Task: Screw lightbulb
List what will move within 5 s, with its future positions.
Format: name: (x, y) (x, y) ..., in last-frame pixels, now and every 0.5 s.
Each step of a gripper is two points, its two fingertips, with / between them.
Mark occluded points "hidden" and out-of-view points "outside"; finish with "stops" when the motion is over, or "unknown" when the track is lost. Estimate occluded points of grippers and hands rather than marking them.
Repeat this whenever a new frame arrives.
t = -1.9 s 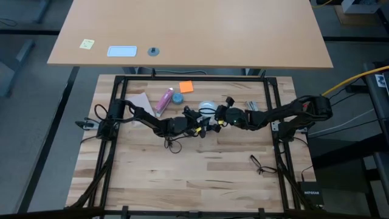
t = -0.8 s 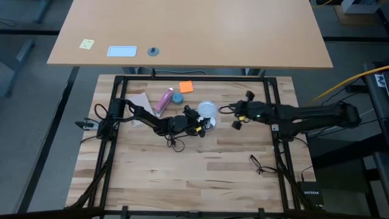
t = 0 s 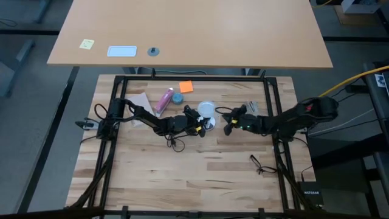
white light bulb: (207, 111) (208, 111) (210, 111) (211, 110) (211, 108) (210, 107) (210, 111) (210, 119) (210, 119) (212, 116) (211, 113)
white round bulb socket: (207, 123) (206, 123) (205, 123) (204, 122) (205, 121) (205, 122) (205, 125) (206, 131) (205, 130) (204, 129) (205, 127)
long black coiled cable: (176, 136) (176, 136) (175, 137) (173, 132) (173, 129) (175, 128) stops
robot's left gripper: (207, 113)/(210, 117) (207, 113)/(210, 117) (207, 113)/(210, 117) (207, 112)/(210, 116) (207, 111)/(210, 115) (208, 111)/(211, 115) (208, 115)/(211, 119) (209, 122)/(211, 127) (208, 121)/(211, 125) (207, 119)/(210, 123) (208, 115)/(211, 120)
robot's right gripper: (222, 115)/(223, 114) (212, 119)/(214, 117) (210, 121)/(211, 120) (207, 125)/(208, 124) (212, 117)/(213, 116) (220, 113)/(222, 112) (219, 115)/(220, 114) (216, 121)/(217, 119) (211, 127)/(212, 125) (207, 132)/(208, 131) (211, 127)/(212, 125)

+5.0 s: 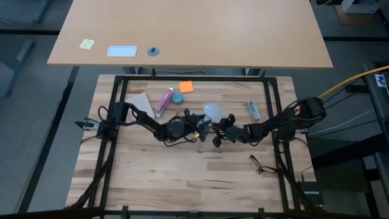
white light bulb: (211, 113) (208, 98) (213, 105) (217, 113) (215, 119) (215, 119) (215, 120) (216, 120) (218, 119) (216, 117) (215, 117)
white round bulb socket: (205, 127) (202, 113) (206, 120) (210, 127) (211, 131) stops
long black coiled cable: (177, 128) (177, 123) (181, 121) (184, 120) (185, 122) (185, 122) (185, 122) (185, 122) (185, 122) (187, 119) (189, 117)
robot's left gripper: (208, 115)/(211, 120) (206, 103)/(210, 107) (213, 110)/(216, 114) (214, 119)/(216, 124) (213, 124)/(216, 129) (213, 124)/(215, 129) (213, 123)/(215, 128) (213, 122)/(215, 127) stops
robot's right gripper: (211, 127)/(212, 125) (214, 122)/(215, 120) (216, 121)/(217, 119) (217, 122)/(219, 120) (218, 126)/(219, 124) (223, 121)/(224, 120) (217, 128)/(218, 127) (215, 134)/(216, 133) (214, 135)/(215, 133) (207, 140)/(207, 138) (215, 130)/(216, 128)

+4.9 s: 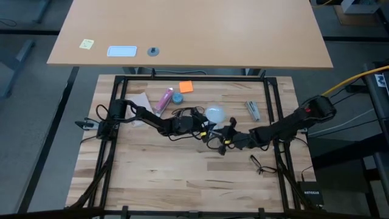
white light bulb: (215, 116) (215, 121) (215, 126) (214, 127) (214, 127) (214, 127) (214, 127) stops
white round bulb socket: (210, 130) (210, 134) (211, 138) stops
robot's left gripper: (214, 119)/(216, 124) (214, 127)/(216, 132) (214, 130)/(216, 135) (214, 130)/(216, 135) (214, 130)/(216, 135) (214, 130)/(216, 136) (215, 131)/(216, 136) (215, 130)/(217, 136) (215, 131)/(217, 136) (214, 129)/(216, 134) (213, 126)/(215, 131)
robot's right gripper: (211, 133)/(212, 131) (220, 127)/(221, 126) (220, 130)/(221, 128) (220, 130)/(221, 128) (218, 131)/(219, 130) (221, 129)/(222, 128) (221, 129)/(221, 127) (221, 129)/(221, 128) (217, 134)/(218, 132) (213, 136)/(214, 134) (211, 142)/(212, 141)

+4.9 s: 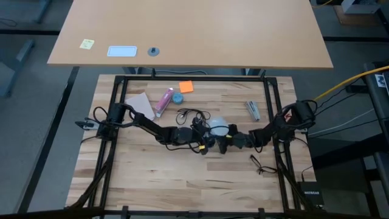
robot's right gripper: (214, 139)/(214, 138) (209, 144)/(209, 143) (210, 145)/(211, 144) (210, 145)/(211, 143) (211, 140)/(212, 139) (214, 146)/(214, 144) (221, 131)/(222, 130) (216, 136)/(217, 134) (214, 140)/(215, 138) (210, 146)/(211, 144) (217, 140)/(218, 139)

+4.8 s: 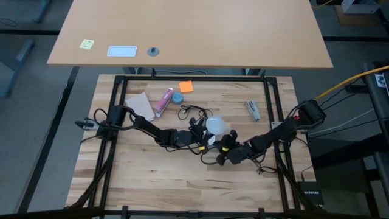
long black coiled cable: (195, 113) (197, 114) (199, 115) (201, 116) (215, 122) (237, 147) (237, 169) stops
short black bundled cable: (263, 166) (263, 166) (263, 166) (263, 166) (263, 166) (265, 177) (267, 192) stops
robot's left gripper: (212, 128)/(215, 133) (215, 133)/(217, 138) (214, 136)/(216, 141) (214, 136)/(216, 142) (213, 134)/(215, 140) (211, 130)/(214, 135) stops
robot's right gripper: (213, 144)/(214, 143) (220, 133)/(221, 132) (218, 133)/(219, 131) (217, 134)/(218, 132) (216, 140)/(216, 138) (212, 150)/(212, 148) (212, 142)/(213, 140) (221, 129)/(222, 127) (216, 135)/(217, 133) (212, 142)/(213, 141) (214, 140)/(215, 138)

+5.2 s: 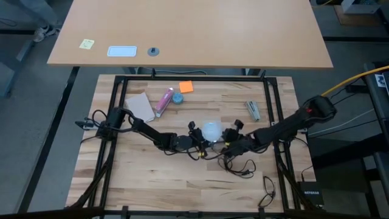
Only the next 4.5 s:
long black coiled cable: (237, 166) (235, 166) (230, 164) (226, 162) (226, 163) (226, 164) (218, 164) (215, 165) (212, 167) (213, 167)
robot's right gripper: (219, 135)/(220, 133) (222, 131)/(223, 130) (215, 141)/(216, 139) (213, 141)/(214, 140) (220, 131)/(221, 129) (214, 138)/(215, 137) (211, 143)/(211, 141) (209, 151)/(209, 149) (213, 143)/(213, 141) (216, 141)/(217, 139)

